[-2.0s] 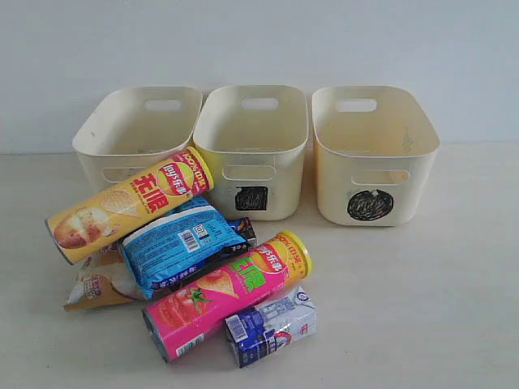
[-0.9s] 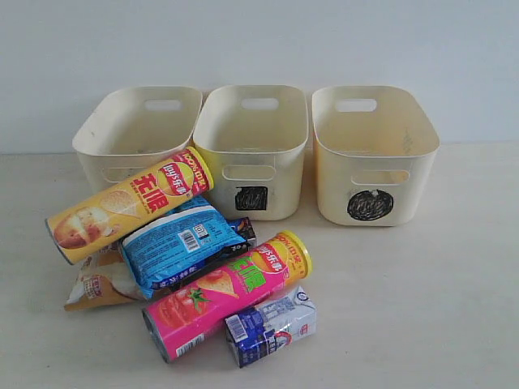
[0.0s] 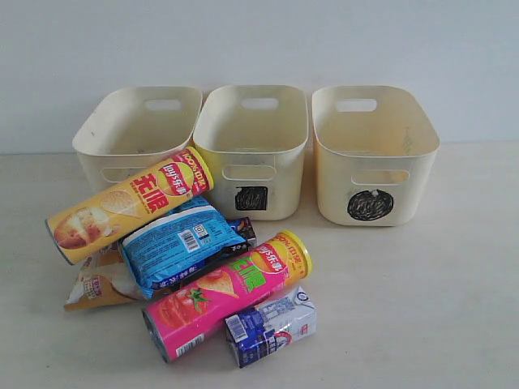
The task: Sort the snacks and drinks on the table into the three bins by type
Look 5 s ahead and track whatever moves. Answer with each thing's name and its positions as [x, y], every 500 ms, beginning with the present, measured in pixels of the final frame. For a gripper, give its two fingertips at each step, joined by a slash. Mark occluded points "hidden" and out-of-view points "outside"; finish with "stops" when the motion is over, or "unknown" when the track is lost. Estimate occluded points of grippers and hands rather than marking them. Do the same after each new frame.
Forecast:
yellow chip can: [130, 205] [130, 205] [130, 205] [130, 205] [131, 195] [132, 159] [95, 38] [92, 48] [108, 73] [143, 138] [157, 158]
robot's left gripper: outside [32, 180]/[65, 185] [80, 175]/[130, 198] [90, 197]/[136, 220] [108, 223]/[140, 239] [97, 145]/[131, 160] [50, 21]/[99, 21] [50, 43]/[97, 37] [81, 84]/[121, 71] [80, 95]/[137, 77] [110, 55]/[116, 53]

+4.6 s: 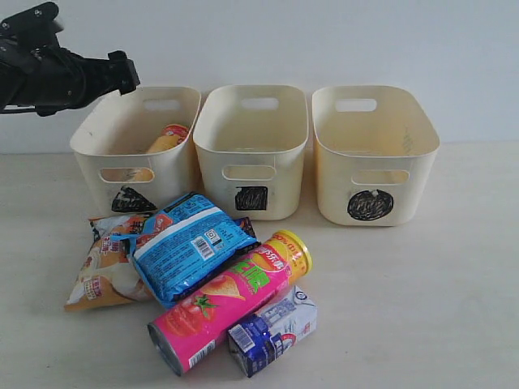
pink chip can: [230, 301] [230, 301] [230, 301] [230, 301] [230, 301] [230, 301] [230, 301] [231, 301] [233, 301] [233, 297] [225, 217]
robot's left gripper: [82, 95]/[139, 77] [117, 58]/[121, 58] [113, 81]/[116, 81] [82, 111]/[85, 112] [125, 191]/[127, 193] [172, 255]/[177, 262] [210, 266]/[243, 294] [216, 283]/[249, 310] [219, 294]/[254, 319] [220, 290]/[255, 315] [210, 210]/[249, 235]

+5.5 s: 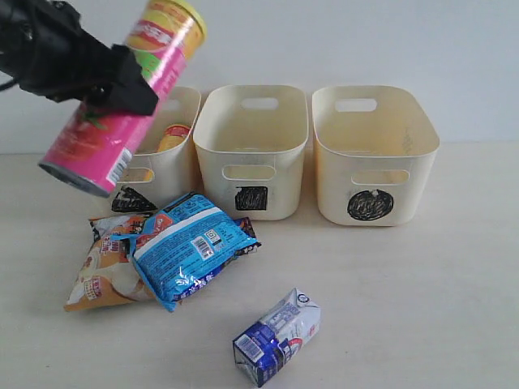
pink chip can: [123, 98] [89, 42] [102, 50] [121, 84] [131, 136] [133, 146] stops
robot's left gripper: [109, 103]/[158, 113] [61, 19]/[113, 15] [79, 50]/[124, 47] [105, 87]/[149, 85] [117, 55]/[121, 55] [47, 74]/[50, 73] outside outside outside outside outside

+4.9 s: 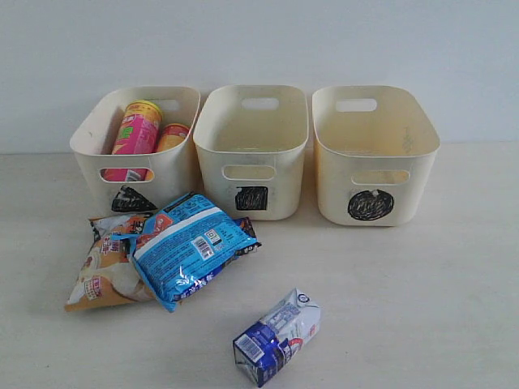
blue and white milk carton: [277, 337] [277, 337] [277, 337] [277, 337] [277, 337] [277, 337] [280, 337] [283, 288] [279, 168] [272, 109] [269, 125]
robot's right gripper: outside outside [459, 113]/[460, 113] [352, 315]/[358, 313] [279, 303]/[354, 303] [260, 313]/[328, 336] [268, 325]/[305, 338] [269, 289]/[307, 293] [249, 112]/[286, 108] [247, 94]/[279, 91] [249, 107]/[278, 100]

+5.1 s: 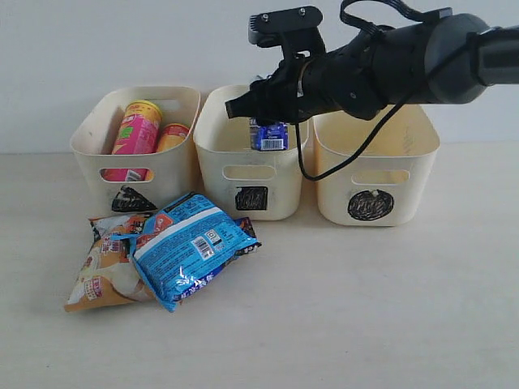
blue and white milk carton: [268, 128] [263, 153] [258, 180] stops
blue noodle packet: [187, 249] [187, 249] [187, 249] [187, 249] [187, 249] [187, 249] [187, 249] [187, 249] [187, 249] [187, 249] [177, 242]
robot's right gripper: [252, 105]/[281, 99] [236, 95]/[281, 85] [295, 91]/[297, 91] [281, 167]/[281, 167] [288, 212]/[288, 212] [243, 237]/[246, 247] [228, 245]/[251, 293] [205, 239]/[230, 288] [194, 233]/[217, 281] [186, 222]/[208, 269] [182, 224]/[191, 244]

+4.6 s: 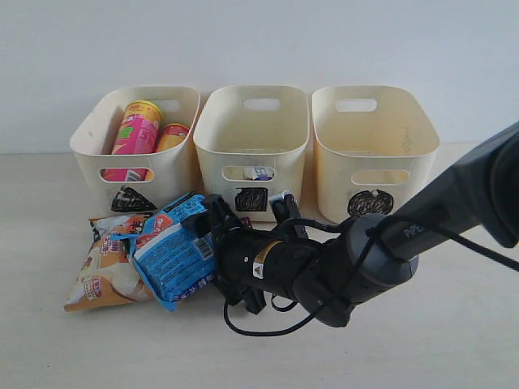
blue noodle packet: [187, 249] [175, 240] [162, 231] [207, 194] [336, 116] [425, 61] [402, 99] [380, 137] [362, 168] stops
robot's right gripper: [186, 223]/[207, 269] [177, 222]/[186, 242] [163, 207]/[175, 227] [199, 170]/[217, 186] [351, 91]/[371, 105] [424, 31]/[447, 40] [392, 74]/[413, 80] [378, 66]/[426, 80] [478, 59]/[480, 60] [480, 124]/[480, 124] outside

